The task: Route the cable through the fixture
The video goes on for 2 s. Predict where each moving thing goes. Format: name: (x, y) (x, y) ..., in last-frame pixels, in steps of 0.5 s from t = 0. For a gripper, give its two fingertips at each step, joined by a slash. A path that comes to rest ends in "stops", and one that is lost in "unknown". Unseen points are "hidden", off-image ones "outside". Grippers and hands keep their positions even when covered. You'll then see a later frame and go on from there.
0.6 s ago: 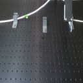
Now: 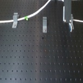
white cable: (40, 9) (42, 10) (43, 11) (42, 13) (41, 13)
robot gripper: (66, 3)/(65, 2) (57, 7)/(56, 5) (49, 12)/(49, 10) (45, 16)/(45, 13) (43, 16)/(43, 14)

